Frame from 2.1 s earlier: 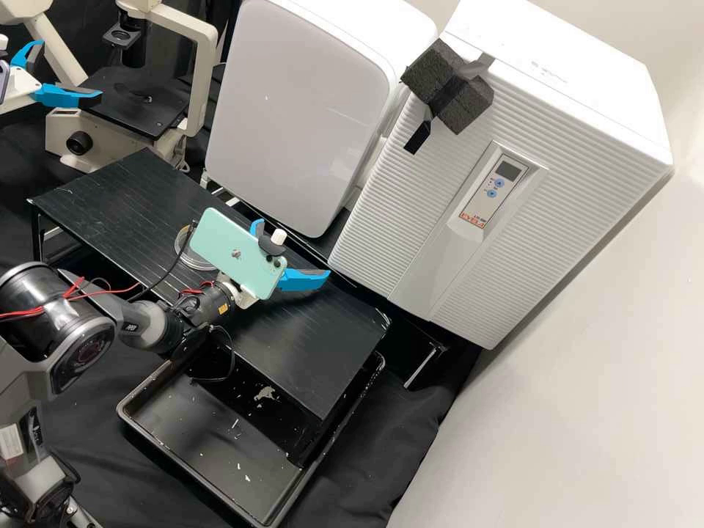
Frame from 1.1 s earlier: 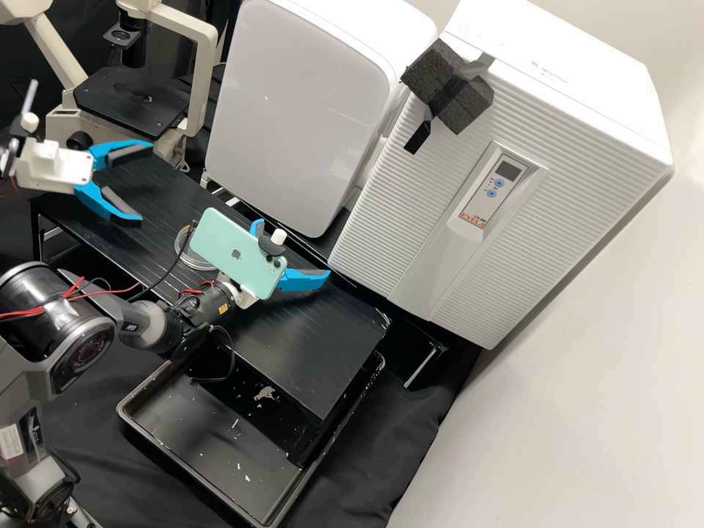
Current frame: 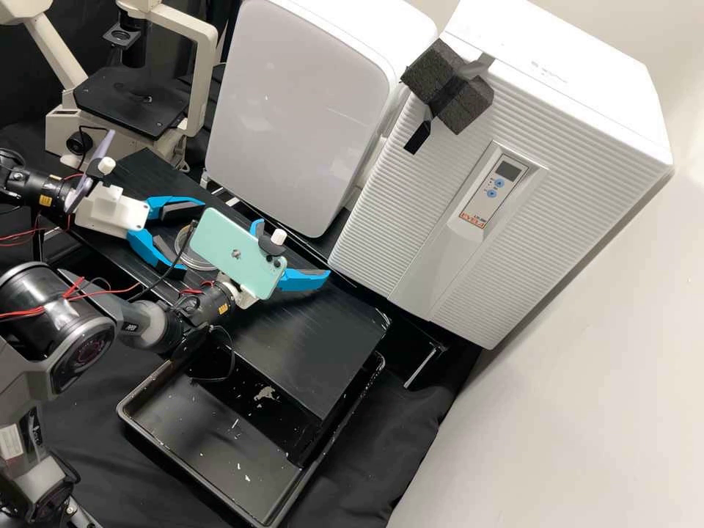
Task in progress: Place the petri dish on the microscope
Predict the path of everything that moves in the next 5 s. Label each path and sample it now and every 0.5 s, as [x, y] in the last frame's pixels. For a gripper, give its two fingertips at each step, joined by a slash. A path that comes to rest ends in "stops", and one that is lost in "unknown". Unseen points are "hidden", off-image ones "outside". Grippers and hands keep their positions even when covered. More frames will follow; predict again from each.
clear petri dish: [201, 246] [201, 246] [201, 246] [201, 246] [201, 246] [201, 246] [201, 246] [203, 247] [204, 248] [192, 224] [177, 195]
left gripper: [206, 205]/[189, 272] [216, 211]/[202, 278] [217, 213]/[204, 279] [218, 214]/[205, 279] [219, 214]/[205, 279] [219, 215]/[205, 279] [219, 216]/[205, 278] [218, 221]/[208, 275] [218, 222]/[209, 274] [205, 199]/[199, 247] [189, 169]/[187, 212]

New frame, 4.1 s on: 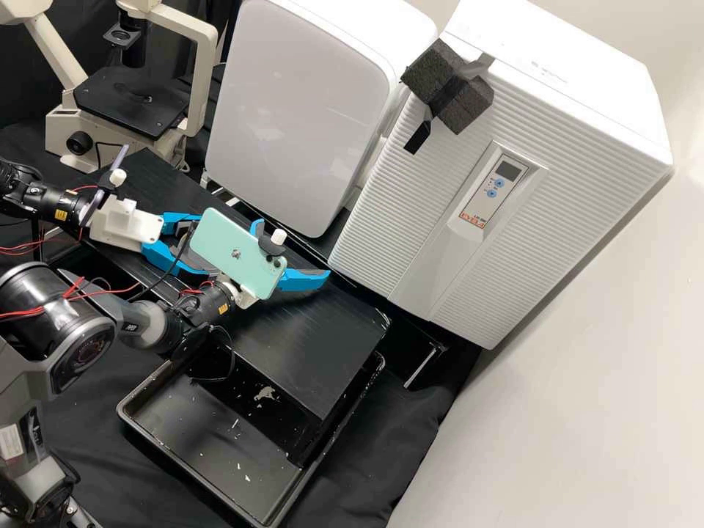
clear petri dish: [204, 248] [189, 218] [173, 183] [148, 127] [132, 103] [127, 90] [128, 85] [132, 86] stops
left gripper: [218, 222]/[209, 274] [202, 193]/[197, 240] [183, 158]/[183, 200] [150, 104]/[164, 143] [128, 80]/[151, 115] [119, 70]/[149, 101] [119, 65]/[151, 97] [122, 65]/[155, 99] [121, 65]/[155, 102] [117, 66]/[153, 106] [62, 67]/[112, 107]

